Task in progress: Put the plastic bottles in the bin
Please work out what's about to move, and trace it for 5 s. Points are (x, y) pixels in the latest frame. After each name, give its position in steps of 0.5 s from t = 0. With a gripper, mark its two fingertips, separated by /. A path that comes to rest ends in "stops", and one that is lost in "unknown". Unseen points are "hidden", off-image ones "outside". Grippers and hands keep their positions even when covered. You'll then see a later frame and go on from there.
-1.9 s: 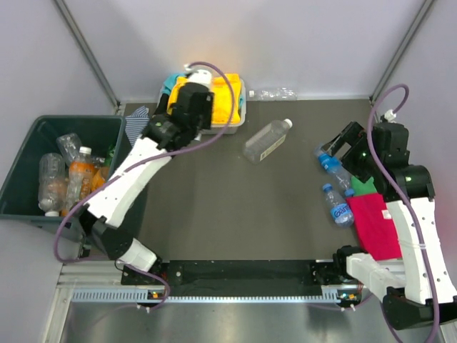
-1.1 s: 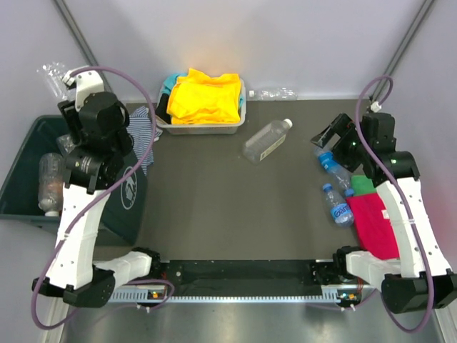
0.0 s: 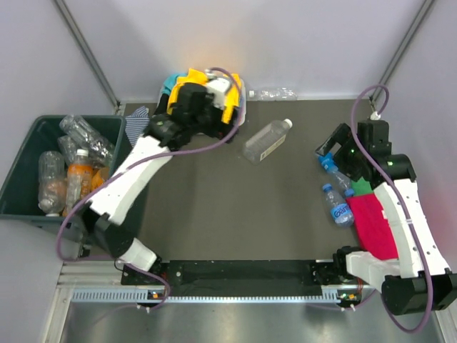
large bottle with cream label: (267, 141) (267, 141) (266, 140) (262, 137) (253, 98) (167, 58) (68, 84) (54, 146) (62, 183) stops
robot's left gripper: (213, 119)/(237, 130) (247, 130)/(265, 141) (251, 135)/(267, 148) (249, 142)/(264, 153) (235, 111)/(255, 121) (163, 85)/(190, 86) (59, 119)/(91, 104) (37, 158)/(72, 137) (66, 117)/(104, 104) (187, 121)/(214, 124) (231, 149)/(254, 153)
robot's right gripper: (318, 150)/(339, 167) (320, 157)/(341, 174) (318, 158)/(339, 175) (318, 158)/(338, 175) (315, 157)/(335, 173) (310, 154)/(330, 170) (308, 146)/(328, 162) (306, 142)/(326, 157) (308, 142)/(329, 157) (317, 155)/(339, 170) (321, 164)/(346, 172)

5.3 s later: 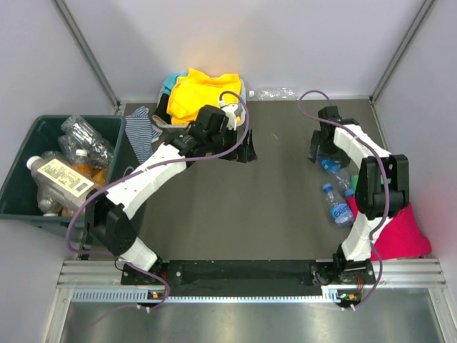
tall bottle with blue label: (333, 169) (325, 165) (300, 154) (253, 141) (215, 125) (174, 131) (132, 141) (102, 147) stops
small bottle with blue label: (338, 207) (312, 216) (285, 226) (261, 236) (236, 246) (218, 249) (200, 252) (188, 254) (191, 253) stops
robot's left gripper: (235, 154)/(256, 158) (236, 154)/(258, 158) (245, 157)/(265, 160) (267, 156)/(275, 156) (220, 135)/(226, 135) (73, 118)/(82, 114) (58, 139)/(91, 122) (151, 143)/(179, 142) (175, 206)/(200, 201) (167, 227)/(193, 218) (172, 199)/(194, 185)
robot's right gripper: (317, 162)/(341, 167) (324, 161)/(333, 163) (301, 141)/(305, 143) (258, 140)/(264, 143) (271, 128)/(289, 140) (276, 143)/(296, 154) (273, 149)/(293, 160) (273, 153)/(293, 164) (269, 163)/(290, 172) (247, 189)/(268, 188) (209, 242)/(220, 222)

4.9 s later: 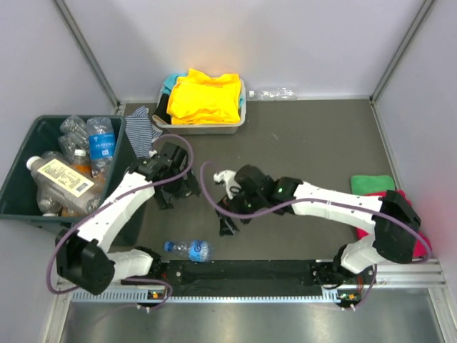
small bottle with blue label: (191, 250) (188, 251) (186, 252) (189, 240) (199, 188) (206, 174) (206, 159) (192, 145) (169, 124) hidden hidden
robot's left gripper: (173, 206)/(197, 195) (172, 191)/(192, 177) (172, 189)/(191, 174) (174, 184)/(193, 171) (184, 178)/(202, 167) (194, 165)/(211, 154) (202, 161)/(214, 151) (195, 148)/(203, 143) (112, 93)/(125, 85) (34, 111)/(48, 100) (14, 142)/(43, 120)
robot's right gripper: (220, 233)/(234, 216) (196, 248)/(204, 226) (195, 256)/(201, 236) (202, 241)/(205, 235) (212, 199)/(220, 190) (218, 186)/(227, 178) (215, 173)/(225, 167) (205, 169)/(229, 157) (233, 155)/(259, 149) (235, 159)/(260, 152) (231, 159)/(256, 151)

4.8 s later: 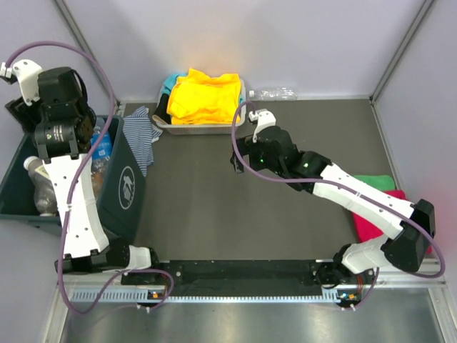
clear bottle with white cap: (273, 94) (273, 94) (273, 94) (273, 94) (273, 94) (273, 93) (275, 92) (266, 107) (252, 127) (241, 144) (194, 128)
robot's left gripper: (24, 132)/(43, 118) (6, 132)/(35, 107) (66, 97)/(97, 80) (173, 97)/(198, 93) (199, 107)/(221, 105) (201, 111)/(222, 109) (201, 120)/(222, 119) (199, 118)/(221, 118) (223, 129)/(236, 131) (236, 151)/(241, 153) (202, 148)/(209, 149)
robot's right gripper: (232, 159)/(257, 151) (231, 158)/(256, 150) (252, 130)/(276, 134) (272, 99)/(285, 116) (274, 90)/(280, 107) (279, 85)/(284, 98) (283, 87)/(285, 92) (284, 66)/(288, 71) (258, 109)/(263, 112) (238, 129)/(244, 131) (249, 140)/(266, 144)

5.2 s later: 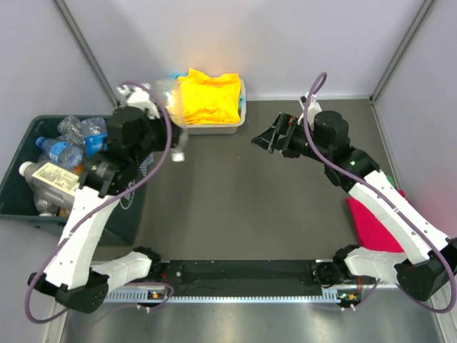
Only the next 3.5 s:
large bottle with cream label: (58, 186) (58, 186) (55, 186) (50, 191) (49, 200) stops
small bottle with blue label: (61, 151) hidden hidden (54, 159) (50, 163) stops
clear bottle with white cap: (173, 118) (35, 109) (40, 128) (60, 139) hidden (71, 157) (74, 160) (74, 160)
robot's left gripper: (171, 130)/(181, 130) (58, 138)/(72, 130) (58, 163)/(72, 155) (75, 173)/(90, 163) (56, 153)/(89, 129) (136, 122)/(168, 117) (197, 157)/(222, 158) (195, 169)/(219, 169)
robot's right gripper: (252, 140)/(271, 143) (249, 144)/(269, 145) (240, 141)/(260, 143) (240, 141)/(259, 142) (247, 140)/(267, 141) (282, 146)/(305, 152) (296, 169)/(321, 177) (299, 176)/(323, 185)

